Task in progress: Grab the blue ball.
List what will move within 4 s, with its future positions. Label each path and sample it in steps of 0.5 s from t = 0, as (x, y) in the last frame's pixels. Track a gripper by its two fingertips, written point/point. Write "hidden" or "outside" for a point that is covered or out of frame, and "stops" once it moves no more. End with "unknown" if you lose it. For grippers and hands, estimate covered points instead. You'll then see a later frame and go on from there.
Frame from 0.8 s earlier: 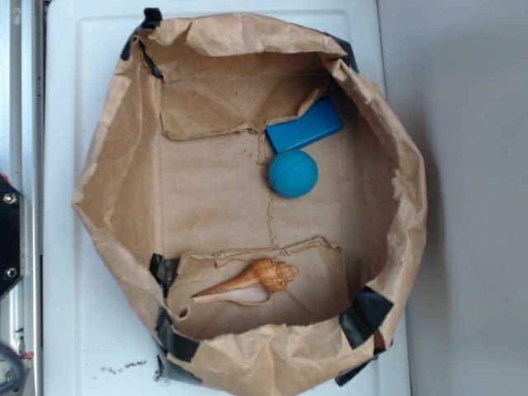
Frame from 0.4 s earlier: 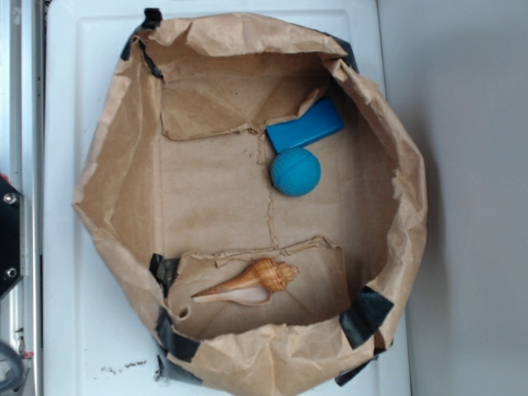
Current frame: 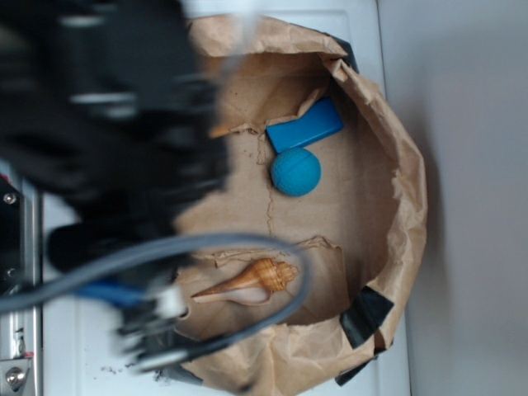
blue ball: (295, 172) hidden hidden (295, 172) (297, 172) (304, 170) (311, 168) (303, 179) (275, 182)
black robot gripper: (124, 165)/(173, 272) (209, 156)/(265, 263) (254, 120)/(292, 206) (265, 124)/(306, 195) (285, 150)/(327, 213) (301, 153)/(330, 197) (316, 156)/(333, 181) (303, 153)/(326, 189) (262, 134)/(297, 190)

